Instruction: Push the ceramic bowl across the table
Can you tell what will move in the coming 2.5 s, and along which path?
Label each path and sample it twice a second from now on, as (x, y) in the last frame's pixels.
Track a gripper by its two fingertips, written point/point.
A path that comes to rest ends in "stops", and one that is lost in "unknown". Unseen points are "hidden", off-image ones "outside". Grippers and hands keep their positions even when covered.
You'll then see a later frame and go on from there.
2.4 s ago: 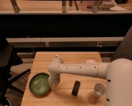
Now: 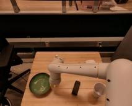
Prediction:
green ceramic bowl: (41, 84) (41, 84) (41, 84) (37, 85) (34, 85) (32, 85)
robot's right gripper: (54, 89)/(53, 89) (55, 89)/(54, 89) (56, 88)/(55, 88) (56, 86)/(55, 86) (48, 84)/(48, 84) (46, 84)/(45, 85)

